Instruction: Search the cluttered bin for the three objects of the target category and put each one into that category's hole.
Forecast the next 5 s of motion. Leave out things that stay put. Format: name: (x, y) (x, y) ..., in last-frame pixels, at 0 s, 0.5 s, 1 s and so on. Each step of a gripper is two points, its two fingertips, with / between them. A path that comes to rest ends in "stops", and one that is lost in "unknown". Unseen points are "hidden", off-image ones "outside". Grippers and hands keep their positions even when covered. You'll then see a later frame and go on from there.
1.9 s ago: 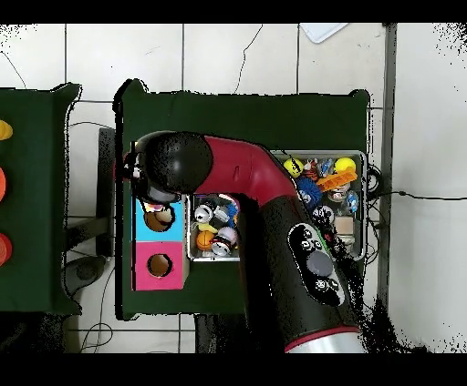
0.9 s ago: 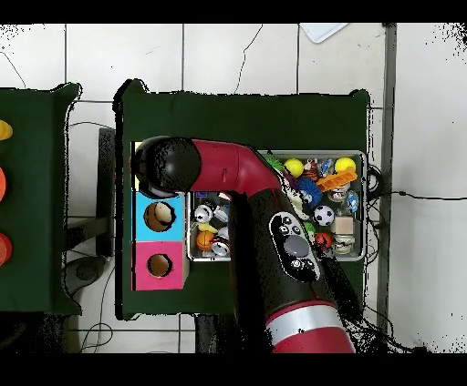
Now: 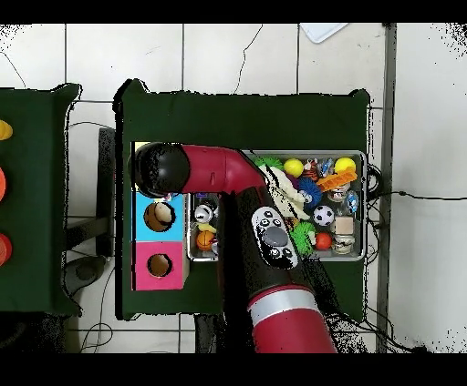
small purple, white and yellow toy: (166, 191) (165, 192) hidden hidden hidden hidden (150, 179) stops

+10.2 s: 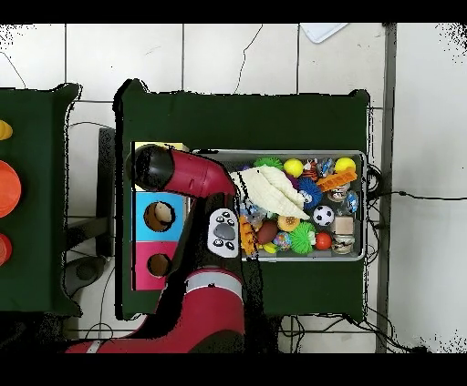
gripper: (165, 159)/(169, 161) (163, 161)/(168, 163) (161, 162)/(170, 165) (162, 156)/(178, 161) (166, 157)/(174, 160) (166, 167)/(166, 167) (163, 168)/(163, 168) (159, 167)/(159, 167) stops

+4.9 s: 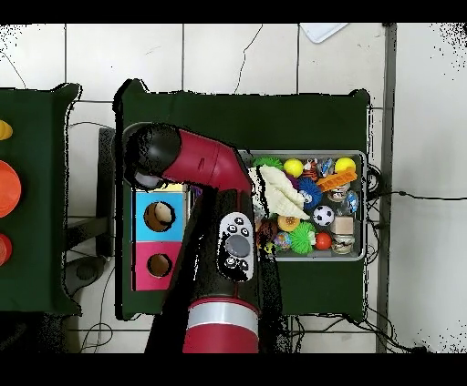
gripper: (157, 169)/(157, 169) (147, 171)/(147, 171) (145, 177)/(145, 177) (142, 183)/(142, 183) (142, 183)/(142, 183) (139, 182)/(139, 182) (139, 180)/(139, 180) (150, 183)/(150, 183) (158, 184)/(158, 184) (162, 184)/(162, 184) (160, 180)/(160, 180)

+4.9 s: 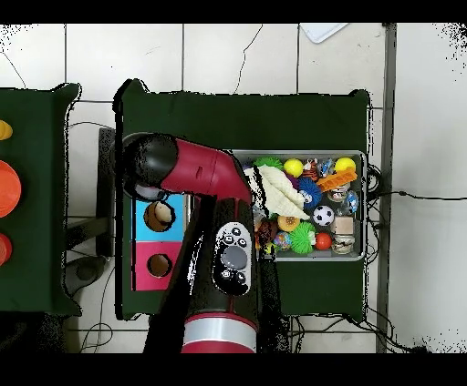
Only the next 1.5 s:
gripper: (160, 181)/(160, 181) (158, 172)/(158, 172) (157, 172)/(157, 172) (159, 176)/(159, 176)

